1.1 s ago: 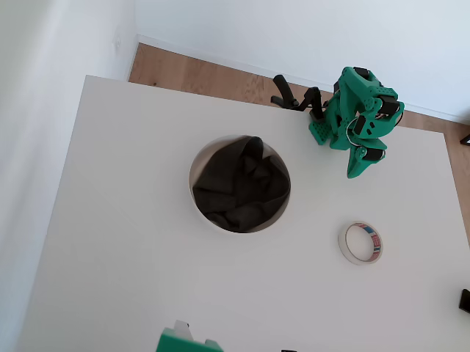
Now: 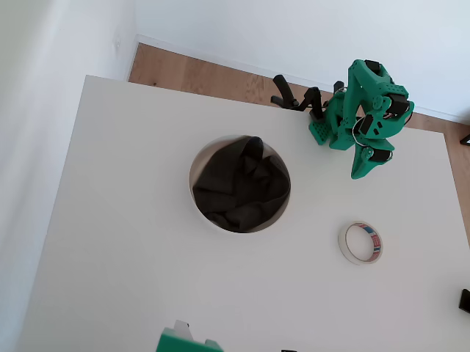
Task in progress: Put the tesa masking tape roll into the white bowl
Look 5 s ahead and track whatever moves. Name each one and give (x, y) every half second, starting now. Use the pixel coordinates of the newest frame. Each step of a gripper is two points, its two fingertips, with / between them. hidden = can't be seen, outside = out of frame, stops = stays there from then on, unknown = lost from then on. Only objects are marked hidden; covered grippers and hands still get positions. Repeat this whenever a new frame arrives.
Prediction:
white masking tape roll: (361, 243) (361, 243) (361, 243) (361, 243) (361, 243) (361, 243) (363, 239) (377, 237) (394, 216) (309, 173) (241, 182)
gripper: (353, 180)/(353, 180) (348, 195)/(351, 203) (347, 211)/(349, 220) (355, 219)/(358, 230) (357, 221)/(361, 232) (358, 221)/(362, 233) (366, 219)/(368, 225) (369, 219)/(370, 221) (380, 199)/(381, 201) (310, 162)/(309, 163) (252, 175)/(250, 176)

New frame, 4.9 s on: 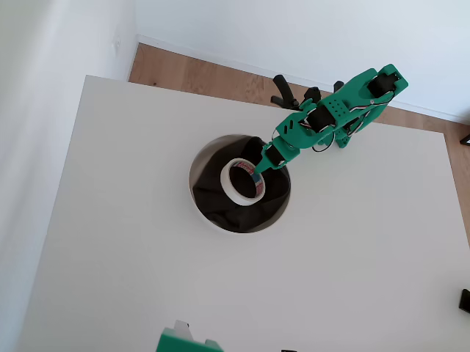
white masking tape roll: (243, 182) (234, 184) (228, 191) stops
gripper: (257, 172)/(255, 173) (249, 176)/(247, 177) (248, 178)/(243, 180) (248, 182)/(248, 182) (269, 189)/(269, 189) (392, 181)/(392, 181) (378, 173)/(378, 173) (358, 177)/(358, 177) (351, 177)/(351, 177) stops

